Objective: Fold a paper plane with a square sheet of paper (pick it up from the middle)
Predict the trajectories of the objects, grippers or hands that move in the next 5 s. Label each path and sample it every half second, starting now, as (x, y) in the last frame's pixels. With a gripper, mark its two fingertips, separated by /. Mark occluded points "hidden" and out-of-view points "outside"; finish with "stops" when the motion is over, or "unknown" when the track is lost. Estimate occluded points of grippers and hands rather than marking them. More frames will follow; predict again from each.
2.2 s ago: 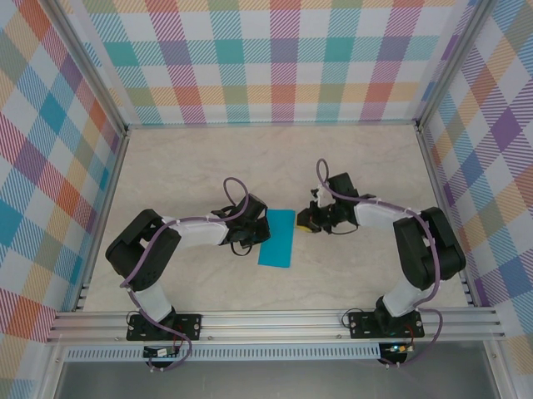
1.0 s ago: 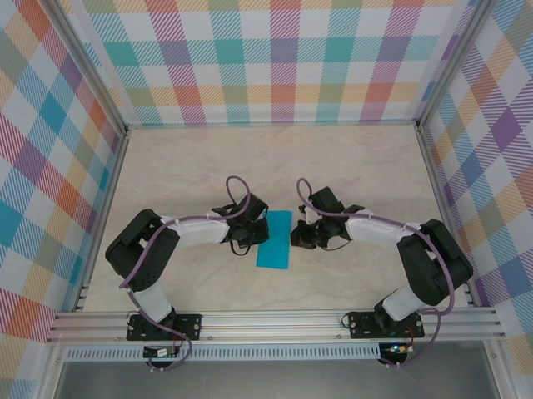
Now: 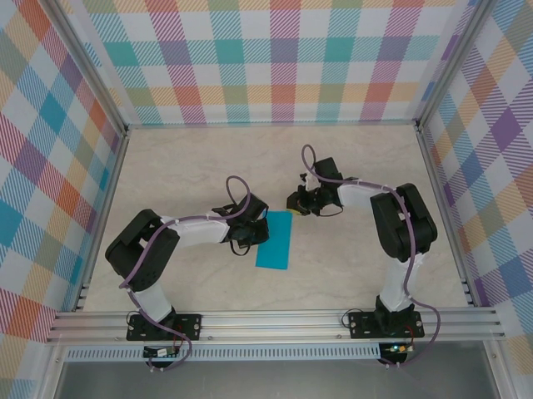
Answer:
robot's left gripper: (263, 238)/(263, 238) (262, 238)/(262, 238) (261, 239)/(261, 239) (260, 240)/(260, 240) (259, 241)/(259, 241) (247, 233)/(257, 229) (246, 238)/(258, 230) (247, 239)/(259, 230) stops
robot's right gripper: (285, 209)/(286, 209) (286, 212)/(288, 213) (290, 243)/(291, 244) (276, 261)/(277, 262) (278, 266)/(280, 267) (281, 252)/(289, 253) (285, 236)/(295, 242) (281, 236)/(292, 243) (279, 237)/(290, 244) stops

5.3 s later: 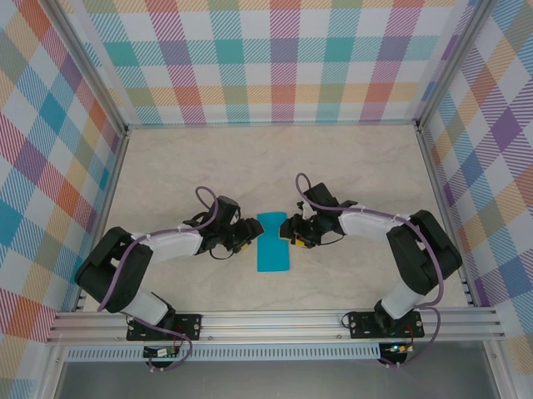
robot's left gripper: (250, 241)/(261, 232) (251, 240)/(262, 231) (254, 241)/(264, 233) (255, 240)/(266, 232) (255, 241)/(266, 233) (256, 239)/(267, 231) (257, 240)/(268, 231) (260, 240)/(270, 234) (260, 236)/(271, 228) (255, 229)/(268, 222) (257, 234)/(270, 226)

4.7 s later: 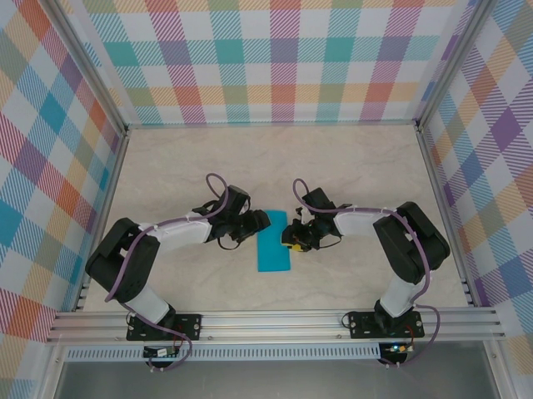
robot's left gripper: (254, 232)/(268, 225) (257, 235)/(270, 227) (261, 233)/(271, 227) (261, 238)/(269, 231) (266, 234)/(272, 228) stops
robot's right gripper: (282, 244)/(288, 247) (282, 244)/(288, 247) (282, 244)/(288, 247) (281, 243)/(288, 247) (286, 239)/(298, 244) (279, 256)/(294, 254) (259, 274)/(274, 261) (268, 267)/(276, 260) (268, 265)/(280, 256) (263, 270)/(279, 257) (277, 258)/(279, 256)

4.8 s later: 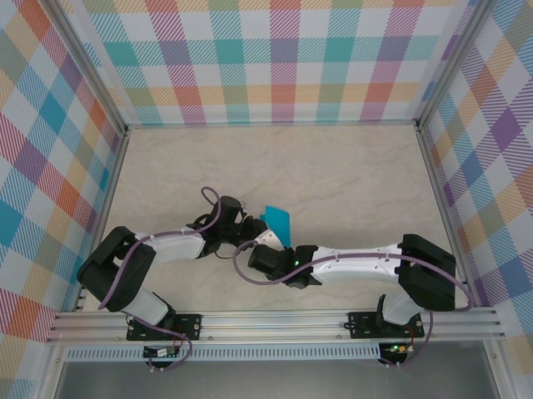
robot's left gripper: (267, 235)/(270, 233) (251, 235)/(258, 229) (259, 255)/(263, 253) (263, 261)/(265, 260) (251, 259)/(253, 258) stops
robot's right gripper: (272, 262)/(278, 258) (280, 256)/(281, 256) (282, 253)/(283, 252) (282, 253)/(284, 253) (277, 253)/(279, 252) stops

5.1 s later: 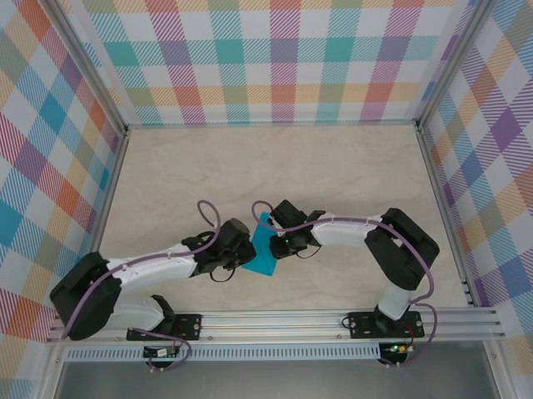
robot's left gripper: (248, 253)/(251, 251) (255, 239)/(257, 237) (262, 240)/(264, 238) (260, 244)/(262, 243) stops
robot's right gripper: (274, 252)/(277, 251) (274, 252)/(277, 251) (275, 252)/(277, 251) (273, 252)/(277, 251) (271, 242)/(281, 240) (261, 260)/(263, 260) (265, 264)/(267, 264) (270, 269)/(272, 269) (263, 262)/(265, 262) (263, 267)/(266, 268) (269, 274)/(273, 275)

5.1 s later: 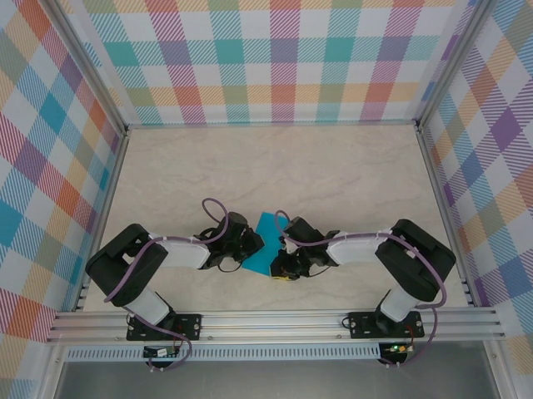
robot's left gripper: (260, 244)/(262, 243) (261, 247)/(262, 246) (256, 248)/(258, 246) (256, 244)/(261, 241) (260, 246)/(266, 244) (257, 242)/(262, 240) (244, 236)/(249, 232) (258, 241)/(262, 238) stops
robot's right gripper: (271, 276)/(275, 277) (266, 265)/(270, 265) (268, 273)/(270, 273) (268, 272)/(270, 273) (269, 273)/(270, 273) (270, 272)/(270, 272) (270, 272)/(270, 272) (270, 272)/(271, 272) (264, 264)/(265, 264) (262, 263)/(264, 264) (268, 270)/(271, 271)

